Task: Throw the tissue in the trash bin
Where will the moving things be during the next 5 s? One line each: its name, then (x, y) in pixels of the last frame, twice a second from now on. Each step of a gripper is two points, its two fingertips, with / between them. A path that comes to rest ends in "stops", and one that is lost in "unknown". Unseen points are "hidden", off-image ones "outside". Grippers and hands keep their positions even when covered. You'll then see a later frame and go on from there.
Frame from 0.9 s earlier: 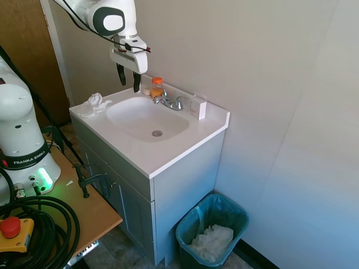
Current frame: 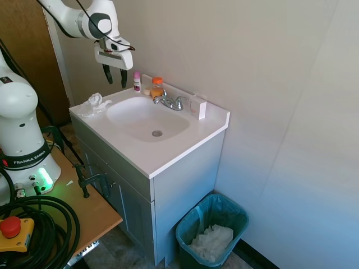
crumpled white tissue: (93, 105) (93, 106) (93, 107) (94, 107) (93, 107) (97, 99) (131, 85) (186, 74) (221, 118) (226, 147) (226, 157)
robot gripper: (111, 83)/(124, 88) (97, 96)/(110, 101) (91, 103)/(103, 108) (93, 104)/(101, 108) (94, 105)/(98, 108) (100, 98)/(102, 99) (133, 83)/(135, 85) (186, 71)/(188, 73) (223, 114)/(224, 117) (231, 142)/(232, 145) (230, 137)/(232, 145)

